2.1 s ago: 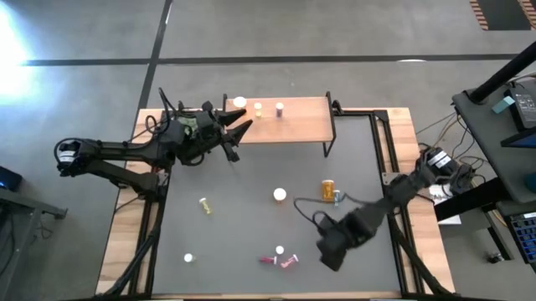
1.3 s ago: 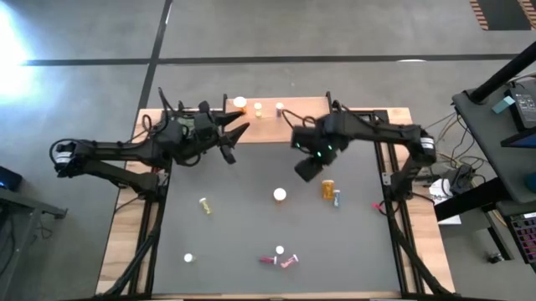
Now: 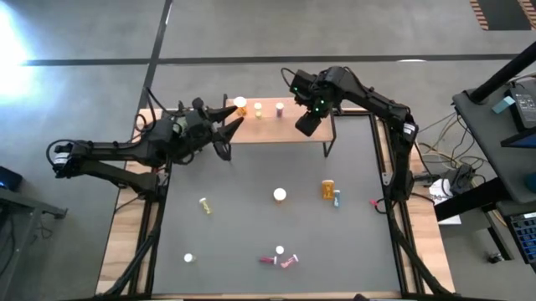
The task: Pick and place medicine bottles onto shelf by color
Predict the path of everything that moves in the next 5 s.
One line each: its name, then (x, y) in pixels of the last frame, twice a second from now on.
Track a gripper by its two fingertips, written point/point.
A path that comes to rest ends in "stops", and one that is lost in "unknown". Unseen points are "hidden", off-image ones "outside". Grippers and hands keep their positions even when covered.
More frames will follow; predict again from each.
robot's left gripper: (238, 107)/(243, 116) (229, 96)/(236, 105) (226, 92)/(234, 101) stops
robot's right gripper: (313, 122)/(316, 117) (311, 124)/(315, 119) (311, 124)/(315, 119) (312, 124)/(315, 119) (312, 125)/(315, 120) (311, 125)/(314, 120) (311, 125)/(314, 119) (310, 124)/(313, 118) (309, 125)/(315, 116) (323, 128)/(329, 119) (313, 132)/(321, 126)

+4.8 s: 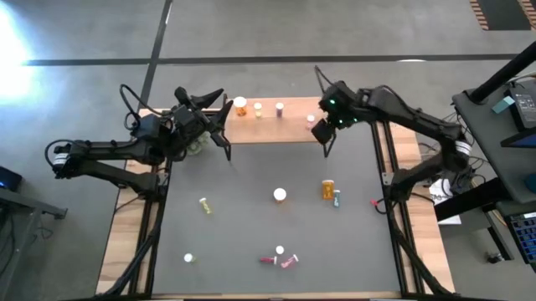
robot's right gripper: (318, 127)/(326, 120) (310, 129)/(319, 123) (306, 126)/(315, 121) (301, 125)/(310, 120) (303, 123)/(309, 120) (304, 122)/(308, 120) (301, 118)/(305, 117) (303, 112)/(308, 110) (292, 111)/(297, 109) (298, 107)/(302, 106) (297, 108)/(301, 106)

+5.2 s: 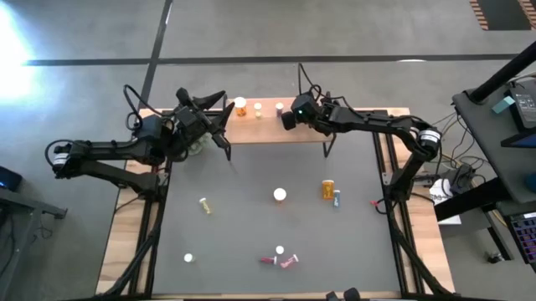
robot's left gripper: (226, 91)/(234, 101) (226, 91)/(234, 101) (226, 92)/(234, 101) (226, 92)/(234, 101) (226, 92)/(234, 102) (228, 95)/(234, 103) (232, 103)/(237, 112) (234, 107)/(239, 116) stops
robot's right gripper: (296, 108)/(302, 106) (293, 112)/(302, 108) (298, 120)/(310, 115) (306, 145)/(318, 139) (334, 187)/(349, 181) (351, 198)/(365, 190) (341, 200)/(354, 196) (323, 212)/(334, 207) (330, 205)/(343, 201) (332, 202)/(345, 197) (333, 201)/(344, 196)

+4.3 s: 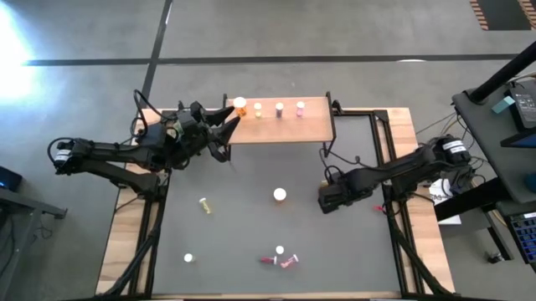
blue medicine bottle: hidden hidden hidden hidden hidden (294, 152) (281, 137) (275, 127) (278, 122) stops
robot's left gripper: (235, 108)/(239, 116) (235, 108)/(240, 116) (235, 109)/(240, 117) (235, 109)/(240, 117) (235, 108)/(240, 117) (235, 108)/(240, 117) (222, 101)/(228, 111) (203, 94)/(210, 105) (200, 90)/(208, 101) (204, 88)/(213, 99) (209, 90)/(217, 101)
robot's right gripper: (333, 204)/(345, 199) (332, 201)/(345, 196) (335, 198)/(341, 196) (337, 196)/(341, 194) (322, 184)/(326, 182) (290, 152)/(293, 148) (280, 133)/(285, 130) (272, 127)/(276, 124) (277, 122)/(281, 119) stops

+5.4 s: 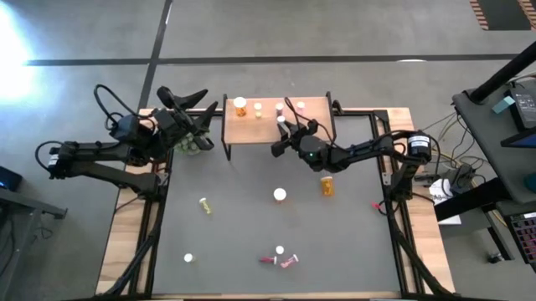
robot's left gripper: (209, 90)/(217, 101) (209, 90)/(217, 101) (209, 90)/(217, 101) (209, 90)/(217, 101) (209, 90)/(217, 101) (209, 90)/(217, 101) (209, 91)/(218, 101) (211, 92)/(219, 102) (210, 92)/(218, 102) (213, 95)/(220, 105) (237, 130)/(235, 138)
robot's right gripper: (279, 123)/(284, 121) (280, 123)/(284, 120) (280, 123)/(284, 120) (279, 123)/(284, 120) (279, 122)/(283, 119) (277, 124)/(282, 121) (276, 125)/(282, 121) (278, 127)/(288, 122) (282, 144)/(290, 138) (288, 201)/(290, 192) (304, 234)/(304, 223)

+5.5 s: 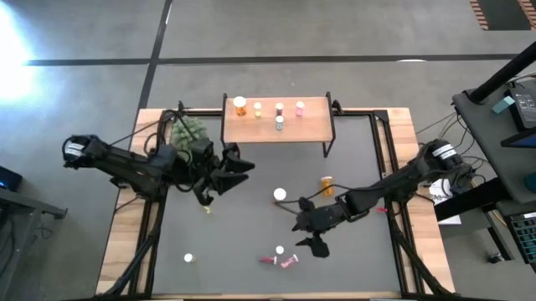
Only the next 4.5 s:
white-capped purple medicine bottle: (280, 251) (280, 251) (280, 251) (280, 251) (280, 251) (280, 243) (295, 170) (300, 147) (301, 136) (303, 125)
robot's left gripper: (254, 166)/(248, 175) (252, 172)/(245, 181) (251, 172)/(244, 181) (251, 170)/(245, 179) (251, 169)/(245, 178) (251, 169)/(245, 178) (243, 157)/(237, 166) (208, 125)/(206, 138) (197, 103)/(203, 114) (195, 102)/(201, 113)
robot's right gripper: (295, 246)/(292, 233) (282, 258)/(277, 245) (282, 258)/(277, 245) (281, 256)/(277, 247) (280, 254)/(278, 248) (280, 245)/(278, 238) (294, 170)/(296, 164) (304, 129)/(310, 125) (299, 125)/(304, 123) (300, 123)/(306, 120)

